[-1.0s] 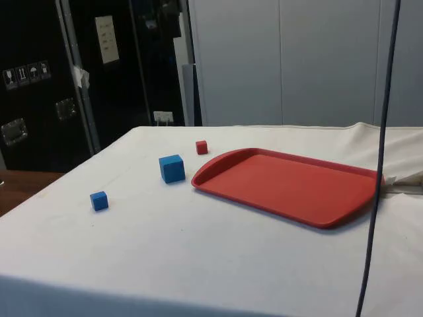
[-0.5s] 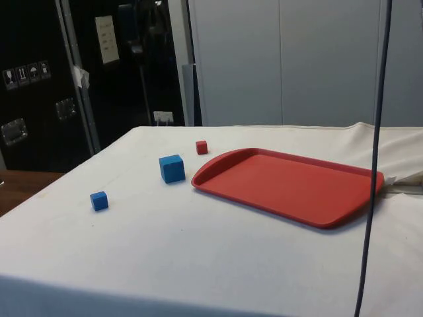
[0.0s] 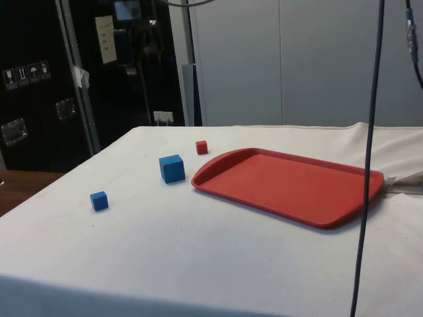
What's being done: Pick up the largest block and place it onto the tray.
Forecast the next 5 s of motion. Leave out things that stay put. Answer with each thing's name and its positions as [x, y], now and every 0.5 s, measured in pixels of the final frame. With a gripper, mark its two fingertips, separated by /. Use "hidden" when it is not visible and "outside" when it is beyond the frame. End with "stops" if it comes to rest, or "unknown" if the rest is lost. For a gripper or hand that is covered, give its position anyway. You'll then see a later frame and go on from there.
large blue cube: [172, 169] [172, 169] [172, 169] [172, 169] [172, 169] [172, 169] [175, 167] [175, 162] [171, 146] [167, 129] [168, 115]
black robot gripper: [132, 75]/[155, 61] [129, 100]/[151, 84] [144, 130]/[163, 112] [150, 144]/[170, 125] [155, 158]/[176, 139] [161, 170]/[183, 151] [164, 174]/[184, 157] [164, 170]/[182, 154] [160, 153]/[179, 138] [156, 136]/[176, 121] [155, 121]/[176, 107]

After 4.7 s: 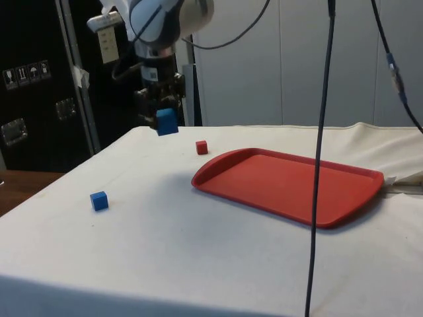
large blue cube: [166, 122] [169, 110] [176, 98] [184, 87] [197, 88] [211, 94] [226, 105] [249, 130] [261, 148] [261, 159] [260, 171]
black robot gripper: [154, 129]/[174, 114] [156, 116]/[178, 103] [163, 103]/[185, 91] [171, 92]/[193, 80] [186, 92]/[205, 80] [201, 99]/[218, 86] [217, 110]/[232, 96] [241, 136]/[255, 120] [253, 154]/[266, 138] [254, 166]/[267, 150] [252, 175]/[266, 158]

